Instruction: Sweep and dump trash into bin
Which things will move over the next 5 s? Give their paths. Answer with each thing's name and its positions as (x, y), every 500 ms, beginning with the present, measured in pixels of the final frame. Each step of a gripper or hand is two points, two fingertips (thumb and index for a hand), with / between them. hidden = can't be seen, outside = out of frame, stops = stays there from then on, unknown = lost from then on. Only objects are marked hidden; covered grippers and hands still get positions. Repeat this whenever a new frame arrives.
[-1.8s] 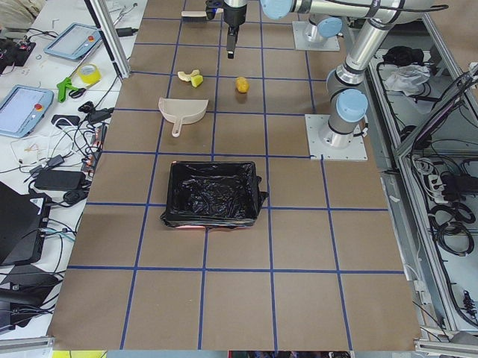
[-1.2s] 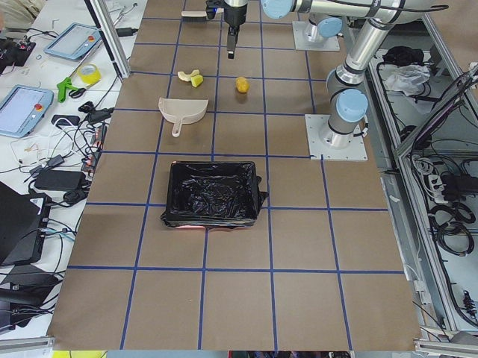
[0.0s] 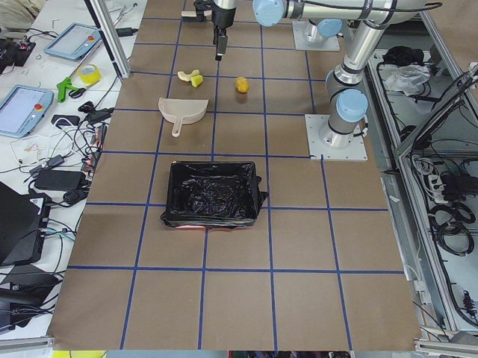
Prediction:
robot's left gripper: (217, 61)/(215, 46) (206, 76)/(197, 61) (202, 91)/(188, 77) (194, 103)/(177, 93) (187, 112)/(168, 103) (182, 122)/(163, 115) (178, 128)/(160, 121) (179, 129)/(160, 124) (176, 127)/(157, 121) (183, 127)/(164, 123) (186, 129)/(168, 126)
robot's right gripper: outside outside outside outside (228, 4)/outside (225, 3)/outside (222, 7)/outside (222, 14)/(222, 6) (222, 16)/(222, 8) stops

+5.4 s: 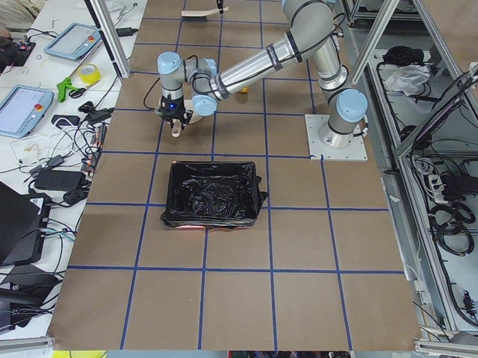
beige hand brush with black bristles: (202, 15) (200, 14) (199, 22) (200, 35) (201, 49) (203, 64) (202, 74) (203, 85) (206, 96) (210, 100) (218, 80)
yellow sponge piece: hidden hidden hidden hidden hidden hidden hidden (188, 101) (186, 110) stops
robot's right gripper: (221, 15)/(221, 12) (220, 14)/(220, 11) (219, 20)/(218, 17) (225, 35)/(226, 32) (231, 56)/(232, 52) (227, 70)/(228, 67) (224, 82)/(225, 78) (224, 94)/(225, 90) (226, 104)/(226, 101) (227, 104)/(228, 101) (233, 85)/(234, 81)

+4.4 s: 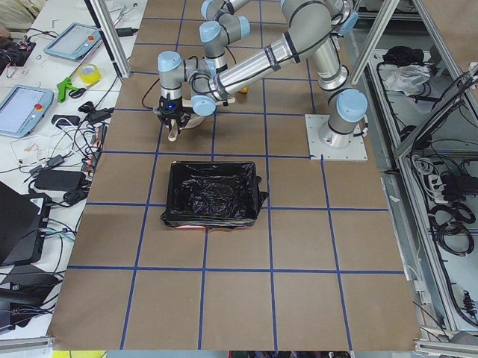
beige dustpan: (183, 116) (187, 115) (191, 114) (204, 113) (217, 114) (220, 114) stops
beige hand brush with black bristles: (208, 103) (217, 83) (225, 64) (238, 59) (251, 59) (255, 65) (258, 72) (252, 79) (241, 86) (234, 91) (228, 96)
yellow sponge piece: (180, 114) (184, 113) (187, 113) (201, 113) (215, 114) (218, 114) (221, 115) (222, 115) (222, 115) (220, 115) (217, 115)
orange-yellow potato-shaped lump: (242, 85) (242, 85) (242, 85) hidden hidden hidden hidden hidden (233, 97) (230, 100) (225, 105)
robot's left gripper: (179, 133)/(172, 132) (178, 132)/(171, 131) (182, 129)/(175, 127) (197, 129)/(190, 128) (214, 129)/(207, 128) (221, 130)/(214, 129) stops
robot's right gripper: (227, 106)/(227, 103) (232, 88)/(233, 85) (243, 64)/(244, 61) (264, 55)/(265, 52) (274, 58)/(275, 54) (282, 65)/(283, 61) (283, 75)/(284, 71) (276, 82)/(277, 78) (266, 93)/(267, 89) (258, 102)/(259, 98) (254, 104)/(255, 100)

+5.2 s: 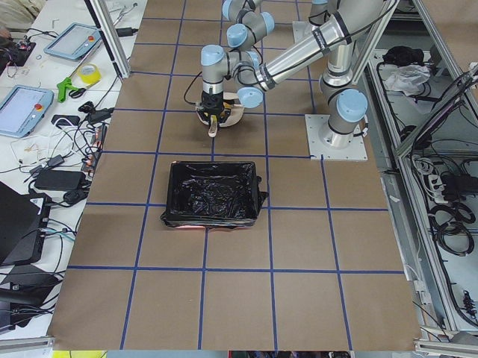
beige dustpan: (220, 113) (218, 110) (208, 100) (203, 104) (202, 121) (209, 144) (218, 167) (220, 184) (211, 191) (202, 197) (193, 198)
beige hand brush with black bristles: (225, 98) (218, 71) (208, 42) (201, 22) (197, 11) (198, 10) (200, 11) (202, 12) stops
yellow sponge piece: (216, 115) (214, 111) (204, 102) hidden hidden hidden hidden (211, 180) (205, 181) (199, 183) (196, 183)
orange-yellow potato-shaped lump: (223, 107) (220, 103) (211, 92) (206, 96) (206, 113) (213, 136) (221, 160) (228, 178) (231, 184) (234, 191) (236, 192)
human hand: (9, 35)/(11, 40) (9, 35)/(11, 40) (9, 35)/(11, 40) (11, 35)/(13, 40) (14, 34)/(15, 40) (17, 33)/(16, 39) (20, 32)/(17, 38) stops
robot's left gripper: (218, 130)/(211, 129) (216, 126)/(209, 125) (207, 116)/(200, 115) (197, 121)/(189, 119) (192, 143)/(183, 140) (199, 170)/(190, 167) (204, 194)/(195, 190) (195, 213)/(187, 208) (182, 217)/(175, 210) (172, 210)/(166, 203) (167, 199)/(161, 192)
robot's right gripper: (253, 99)/(254, 95) (245, 71)/(246, 67) (233, 38)/(233, 35) (220, 15)/(220, 12) (217, 5)/(217, 3) (219, 10)/(219, 7) (220, 10)/(220, 8) (223, 10)/(223, 7) stops

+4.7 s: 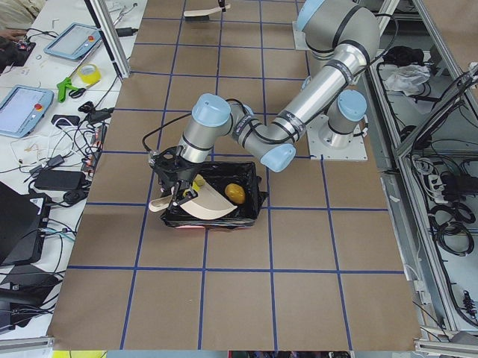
beige dustpan: (199, 200) (189, 196) (180, 193) (178, 181) (183, 163) (188, 144) (190, 126) (185, 113) stops
yellow sponge piece: (196, 183) (196, 183) (196, 183) (196, 186) (196, 191) (196, 196) stops
pale curved bread piece: (197, 180) hidden hidden hidden hidden (209, 184) stops
robot's left gripper: (170, 208)/(163, 200) (163, 198)/(157, 190) (154, 190)/(149, 182) (145, 176)/(141, 168) (147, 163)/(143, 156) (160, 137)/(154, 131) (171, 128)/(163, 124) (174, 125)/(166, 122) (173, 125)/(166, 123) (174, 126)/(167, 125) (178, 130)/(171, 128)
robot's right gripper: (224, 13)/(224, 10) (224, 14)/(224, 11) (224, 14)/(224, 11) (223, 14)/(223, 8) (221, 12)/(221, 5) outside outside outside outside stops

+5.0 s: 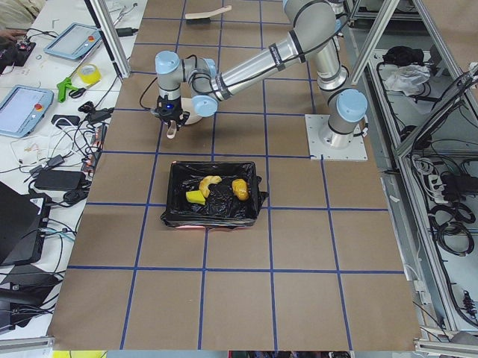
robot's left gripper: (178, 130)/(170, 128) (179, 129)/(172, 128) (179, 131)/(172, 130) (178, 132)/(171, 131) (178, 132)/(171, 132) (180, 132)/(172, 131) (183, 131)/(169, 129) (180, 122)/(164, 117) (185, 105)/(170, 96) (192, 85)/(182, 71) (204, 74)/(197, 60)

